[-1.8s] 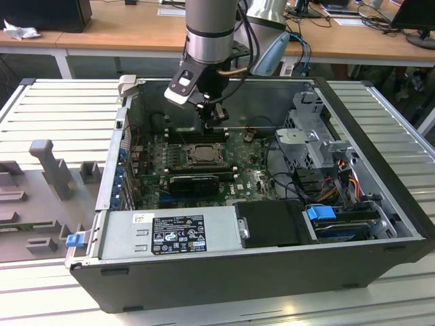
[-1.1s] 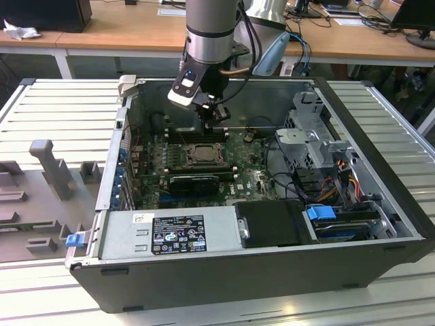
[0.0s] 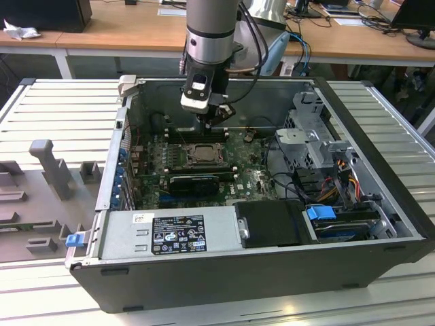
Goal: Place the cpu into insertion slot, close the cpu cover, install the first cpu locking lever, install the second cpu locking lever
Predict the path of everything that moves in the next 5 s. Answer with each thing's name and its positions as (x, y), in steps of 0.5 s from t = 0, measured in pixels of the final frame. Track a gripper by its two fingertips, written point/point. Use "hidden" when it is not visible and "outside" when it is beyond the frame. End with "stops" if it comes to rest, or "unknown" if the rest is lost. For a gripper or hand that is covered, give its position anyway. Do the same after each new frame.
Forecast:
gripper: (205, 135)/(205, 134) (205, 135)/(204, 135) (204, 135)/(204, 135) (203, 135)/(203, 135) (203, 135)/(203, 135) (203, 135)/(202, 135) (202, 135)/(202, 135) (197, 136)/(197, 136) (184, 136)/(183, 136) (174, 136)/(174, 136) (169, 131)/(169, 131)

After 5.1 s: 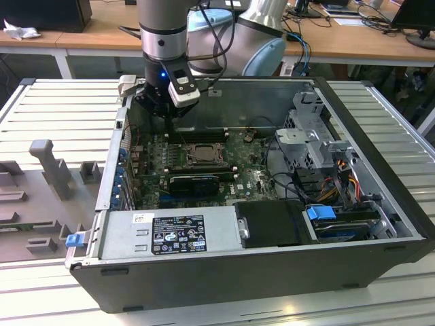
thin metal CPU locking lever: (181, 137) (183, 136) (186, 135) (198, 137) (200, 138) stops
gripper: (169, 130)/(169, 130) (173, 130)/(173, 130) (181, 129)/(181, 129) (186, 129)/(186, 129) (187, 130)/(187, 129) (189, 129)/(188, 129) (192, 132)/(192, 132) (195, 133)/(195, 133) (203, 134)/(203, 134) (204, 134)/(204, 134) (206, 137)/(206, 137)

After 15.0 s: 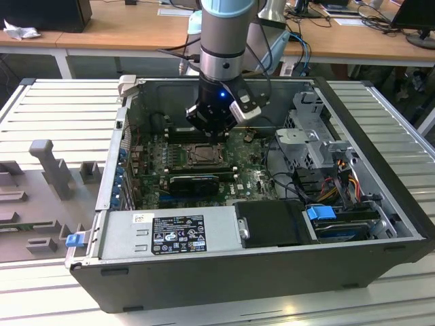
gripper: (213, 144)/(213, 144) (213, 146)/(213, 146) (214, 150)/(214, 150) (215, 150)/(214, 150) (215, 151)/(215, 151) (213, 158)/(213, 158) (206, 159)/(206, 159) (202, 163)/(202, 163) (199, 164)/(199, 164) (197, 166)/(197, 166) (194, 166)/(194, 166)

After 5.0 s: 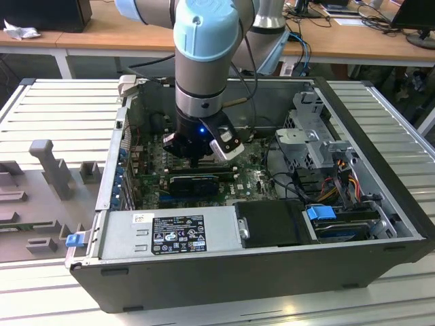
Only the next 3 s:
gripper: (194, 166)/(194, 166) (189, 165)/(188, 165) (189, 166)/(188, 166) (188, 166)/(187, 166) (186, 165)/(186, 165) (185, 165)/(185, 165) (185, 158)/(185, 158)

